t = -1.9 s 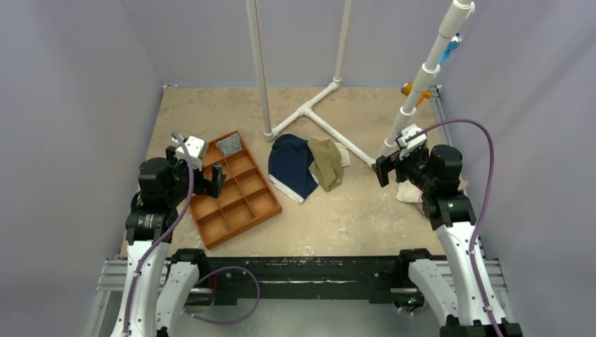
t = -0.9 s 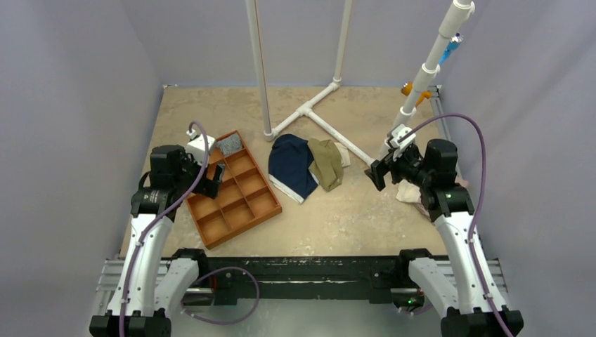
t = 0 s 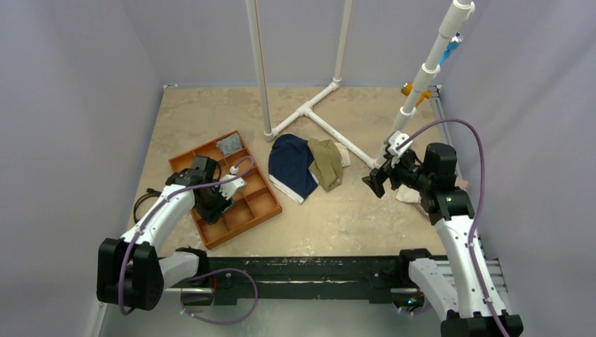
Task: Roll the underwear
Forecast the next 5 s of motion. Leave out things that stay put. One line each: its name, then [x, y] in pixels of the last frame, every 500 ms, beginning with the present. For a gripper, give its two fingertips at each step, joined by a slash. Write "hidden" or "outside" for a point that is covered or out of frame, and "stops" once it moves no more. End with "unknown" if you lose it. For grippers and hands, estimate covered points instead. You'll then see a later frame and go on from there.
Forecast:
orange compartment tray: [224, 188] [212, 178] [208, 159] [196, 154] [191, 153] stops
rolled grey cloth: [229, 144] [211, 136] [212, 118] [209, 116] stops
olive green underwear: [328, 164] [328, 164] [328, 164] [328, 164] [328, 164] [328, 164] [328, 164] [328, 164] [328, 165] [345, 174] [405, 195]
robot's left gripper: [207, 211]/[216, 221] [200, 209]/[201, 210] [192, 186]/[193, 187] [173, 180]/[173, 181] [162, 167]/[166, 177] [172, 141]/[189, 163] [211, 160]/[229, 180] [225, 169]/[240, 188] stops
robot's right gripper: [363, 178]/[384, 155] [363, 178]/[383, 156] [363, 180]/[383, 157] [362, 180]/[382, 159] [362, 182]/[382, 160] [376, 188]/[396, 166] [393, 203]/[413, 181] [346, 198]/[355, 171] [322, 173]/[334, 153] [341, 172]/[342, 171] [401, 190]/[403, 188]

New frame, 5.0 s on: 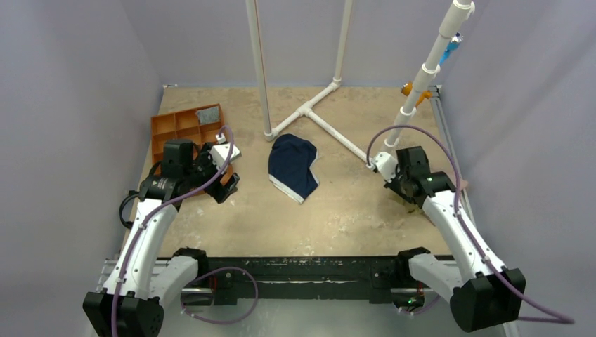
olive green underwear: [411, 196] [429, 204] stops
navy underwear with white trim: [292, 167] [292, 167] [292, 167] [292, 167] [292, 167] [290, 165] [291, 162] [295, 164] [290, 171] [288, 184] [288, 185]
robot's left gripper: [220, 168]/[237, 188] [220, 168]/[236, 189] [218, 170]/[236, 189] [215, 171]/[233, 188] [216, 171]/[234, 189] [231, 173]/[245, 193] [261, 163]/[270, 188] [282, 165]/[287, 184] [289, 168]/[289, 169] [287, 173]/[287, 174] [288, 174]/[288, 175]
robot's right gripper: [409, 191]/[410, 189] [401, 191]/[422, 169] [336, 193]/[344, 166] [315, 203]/[317, 179] [310, 190]/[310, 179] [302, 188]/[302, 186] [293, 172]/[294, 171] [294, 171]/[295, 170] [305, 172]/[309, 161] [307, 171]/[308, 156] [298, 177]/[298, 174]

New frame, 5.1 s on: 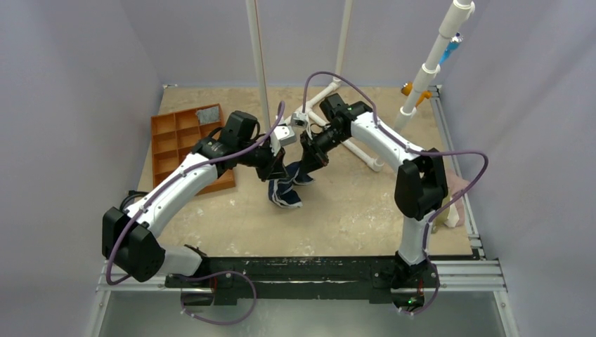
navy underwear with white trim: [289, 184] [299, 194] [296, 224] [295, 199] stops
robot's left gripper: [288, 175]/[289, 176] [285, 173]/[285, 174] [284, 204]/[284, 205] [281, 159]/[285, 163] [265, 150]/[277, 163] [205, 174]/[225, 190] [196, 180]/[217, 195] [200, 179]/[220, 194] stops
robot's right gripper: [299, 175]/[299, 174] [309, 178]/[308, 176] [319, 194]/[318, 192] [317, 168]/[323, 160] [324, 173]/[331, 158] [295, 234]/[291, 210] [285, 254]/[278, 234] [287, 256]/[280, 235] [280, 246]/[275, 228] [284, 248]/[281, 236] [284, 242]/[283, 239]

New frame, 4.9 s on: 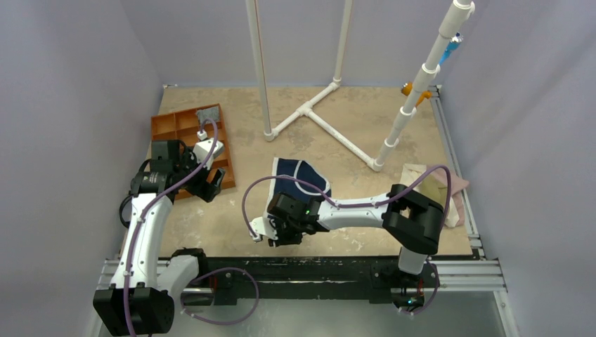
navy underwear with white trim: [295, 198] [296, 198] [299, 196] [299, 196] [299, 196] [300, 197] [299, 200] [293, 206] [290, 203] [286, 200] [282, 195]
robot's left gripper: [200, 176]/[220, 190] [205, 181]/[224, 195] [237, 193]/[248, 213] [263, 197]/[267, 218] [270, 201]/[271, 216] [270, 209]/[270, 211] [270, 221]/[270, 222] [268, 215]/[268, 217] [262, 193]/[263, 195] [259, 187]/[260, 188] [256, 181]/[257, 182]
robot's right gripper: [284, 244]/[283, 238] [285, 235]/[284, 234] [289, 212]/[289, 210] [292, 212]/[292, 210] [294, 211]/[294, 210] [294, 210]/[294, 209] [301, 223]/[300, 222] [296, 204]/[296, 203] [286, 185]/[287, 184] [286, 184]/[286, 183] [282, 178]/[282, 176]

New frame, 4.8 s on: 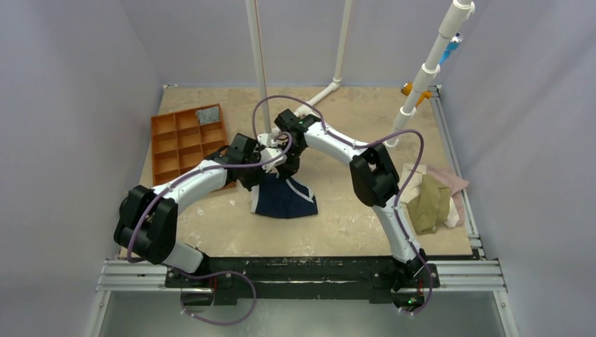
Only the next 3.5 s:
robot's left gripper: [257, 182]/[258, 183] [256, 176]/[256, 177] [250, 176]/[251, 177] [247, 176]/[248, 177] [249, 173]/[250, 174] [255, 167]/[257, 169] [254, 169]/[256, 172] [260, 174]/[261, 176]
robot's right gripper: [283, 180]/[283, 178] [280, 172]/[280, 171] [274, 168]/[274, 165] [271, 167]/[272, 163] [273, 166]/[277, 158] [280, 164]/[285, 154] [288, 170]/[293, 160] [290, 174]/[295, 164]

